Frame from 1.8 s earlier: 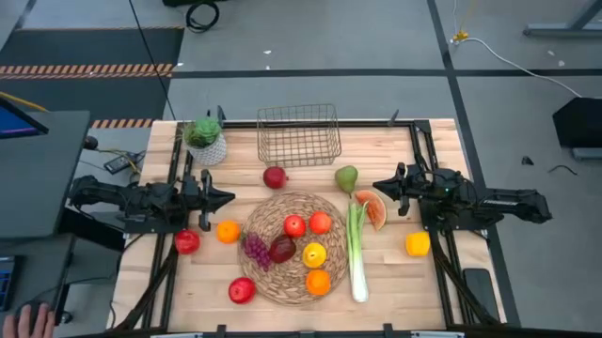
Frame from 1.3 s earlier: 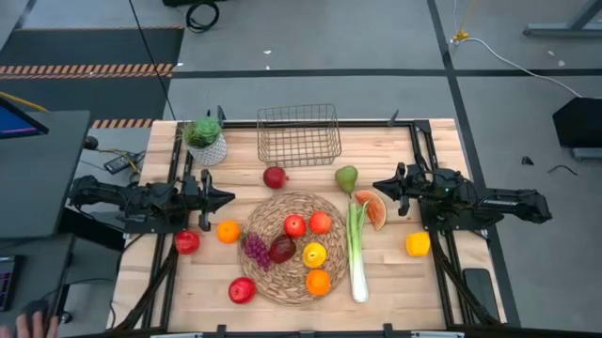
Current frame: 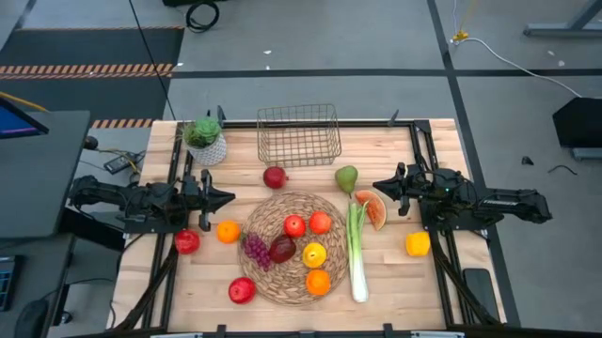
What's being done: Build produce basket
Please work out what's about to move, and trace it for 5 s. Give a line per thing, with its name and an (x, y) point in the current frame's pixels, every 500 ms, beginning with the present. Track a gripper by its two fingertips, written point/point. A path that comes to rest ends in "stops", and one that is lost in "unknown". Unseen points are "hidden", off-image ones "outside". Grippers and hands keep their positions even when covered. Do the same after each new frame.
purple grape bunch: (256, 251) (256, 251) (256, 251) (256, 251) (256, 251) (256, 251) (256, 251) (256, 251) (258, 250) (262, 250) (279, 228)
dark red mango: (282, 249) (282, 249) (282, 249) (282, 249) (282, 249) (282, 249) (282, 249) (282, 249) (284, 249) (287, 250) (304, 249)
yellow lemon: (314, 254) (314, 254) (314, 254) (314, 254) (314, 254) (314, 254) (314, 254) (314, 254) (314, 254) (314, 254) (329, 258)
robot's left gripper: (235, 196)/(235, 198) (235, 196)/(235, 198) (235, 196)/(235, 197) (235, 195)/(235, 197) (235, 197)/(234, 208) (243, 206)/(241, 222) (245, 225)/(242, 240) (251, 233)/(245, 247) (259, 241)/(254, 254) (261, 244)/(260, 247) (280, 224)/(279, 228)

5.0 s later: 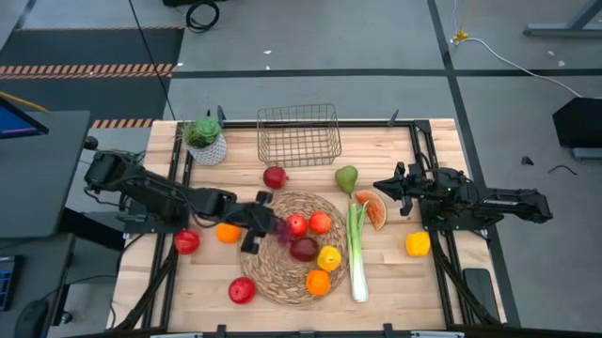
purple grape bunch: (279, 228) (294, 170) (293, 146) stops
small red apple: (296, 224) (309, 201) (314, 191) stops
robot's left gripper: (280, 224)/(279, 228) (296, 168)/(296, 172) (284, 128)/(286, 132) (284, 126)/(290, 141) (291, 162)/(291, 178) (278, 170)/(278, 185) (274, 168)/(275, 183) (275, 173)/(275, 187) (275, 184)/(275, 192) (274, 198)/(273, 204) (279, 185)/(279, 194)

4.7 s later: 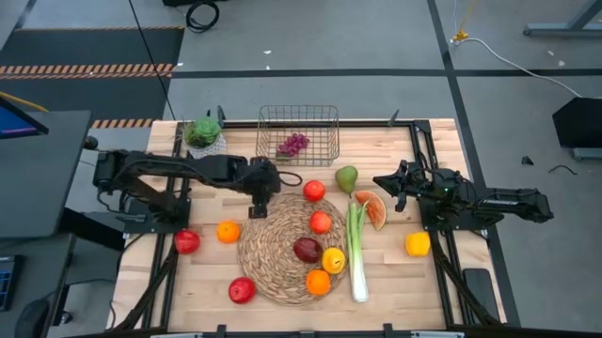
watermelon slice: (373, 208) (373, 208) (373, 208) (373, 208) (373, 208) (373, 208) (372, 207) (367, 199) (351, 168) (328, 136) (317, 131)
robot's left gripper: (273, 189)/(273, 196) (286, 181)/(287, 189) (277, 180)/(277, 188) (273, 188)/(273, 195) (271, 189)/(272, 196) (271, 193)/(272, 201) stops
robot's right gripper: (372, 179)/(372, 179) (373, 178)/(373, 176) (371, 182)/(378, 172) (377, 195)/(386, 188) (379, 204)/(388, 198) (377, 204)/(383, 200) (379, 203)/(382, 201) (375, 198)/(376, 197) (364, 163)/(364, 163) (339, 126)/(340, 125) (321, 121)/(322, 119)

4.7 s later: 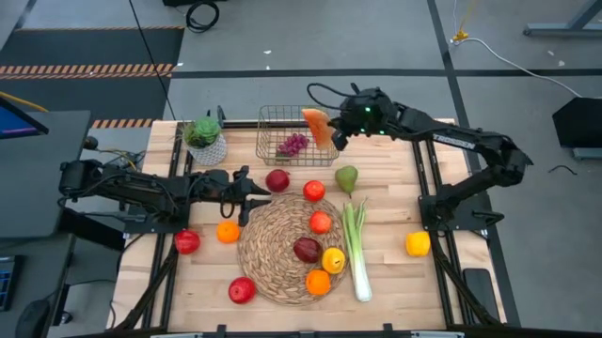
watermelon slice: (319, 128) (315, 132) (313, 137) stops
robot's left gripper: (271, 194)/(271, 202) (271, 191)/(271, 199) (271, 191)/(271, 199) (271, 196)/(272, 203) (273, 203)/(274, 210) stops
robot's right gripper: (328, 123)/(329, 123) (320, 120)/(323, 117) (326, 137)/(332, 125) (339, 162)/(349, 149) (348, 176)/(361, 166) (347, 182)/(359, 171) (347, 194)/(359, 185) (348, 195)/(359, 187) (348, 195)/(359, 189) (346, 195)/(354, 189) (353, 193)/(354, 192)

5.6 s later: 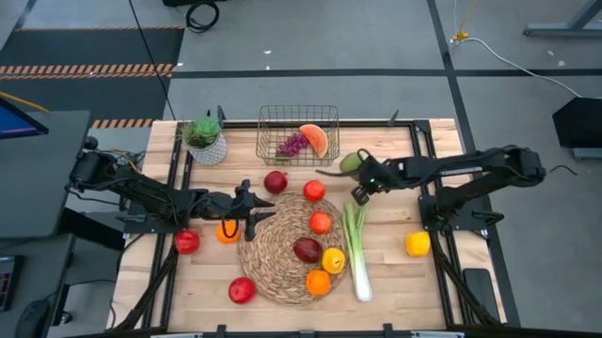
green pear: (352, 165) (356, 143) (342, 128) (326, 124) (313, 120) (308, 138) (313, 150) stops
robot's left gripper: (275, 206)/(276, 214) (276, 209)/(277, 217) (276, 208)/(277, 216) (276, 206)/(277, 214) (275, 208)/(276, 215) (275, 209)/(276, 216) (275, 207)/(276, 215) (283, 202)/(284, 210) (286, 214)/(286, 222) (290, 202)/(291, 208) (294, 197)/(294, 204)
robot's right gripper: (361, 183)/(361, 183) (368, 159)/(368, 159) (341, 144)/(341, 144) (324, 140)/(324, 140) (320, 139)/(320, 139) (319, 144)/(323, 137) (313, 157)/(318, 143) (338, 176)/(342, 162) (360, 234)/(366, 222) (370, 264)/(376, 250) (380, 265)/(389, 255)

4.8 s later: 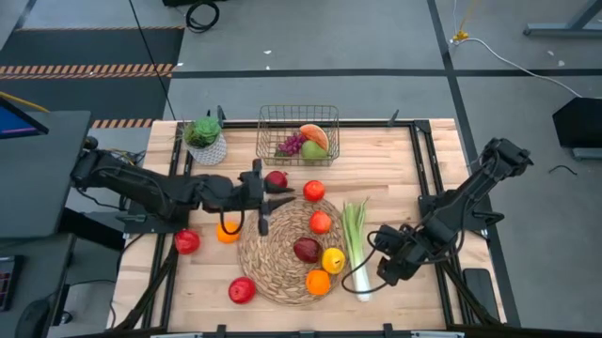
green and white leek: (357, 251) (357, 251) (357, 251) (357, 250) (359, 246) (369, 234) (369, 235) (367, 235) (365, 237) stops
robot's left gripper: (295, 193)/(296, 199) (298, 179)/(300, 185) (309, 209)/(309, 214) (309, 211)/(309, 216) (308, 216)/(308, 221) stops
robot's right gripper: (380, 267)/(387, 255) (374, 262)/(381, 249) (367, 276)/(374, 263) (359, 273)/(365, 261) (366, 264)/(372, 252) (379, 252)/(386, 240) (373, 257)/(379, 245) (370, 259)/(377, 246) (367, 260)/(375, 246) (363, 262)/(369, 249) (366, 252)/(368, 247)

